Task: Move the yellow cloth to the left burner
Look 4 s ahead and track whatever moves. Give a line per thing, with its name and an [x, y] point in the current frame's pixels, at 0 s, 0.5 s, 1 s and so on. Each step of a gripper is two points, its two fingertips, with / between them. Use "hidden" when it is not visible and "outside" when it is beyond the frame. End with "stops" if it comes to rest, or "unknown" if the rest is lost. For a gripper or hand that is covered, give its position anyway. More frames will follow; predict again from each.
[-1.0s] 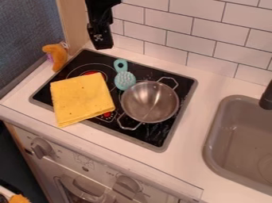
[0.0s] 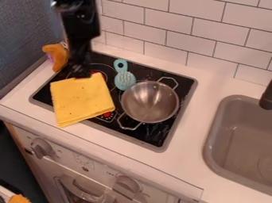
yellow cloth: [81, 99] [81, 99] [81, 99] [81, 100] [82, 91] [87, 77] [91, 69] stops
black robot gripper: [83, 78]/[82, 73] [68, 95]/[69, 90] [72, 101]/[72, 96] [85, 107]/[84, 101] [90, 99]/[89, 94] [96, 85]/[95, 80] [100, 76]/[99, 71] [100, 75]/[98, 70] [96, 74]/[95, 70]

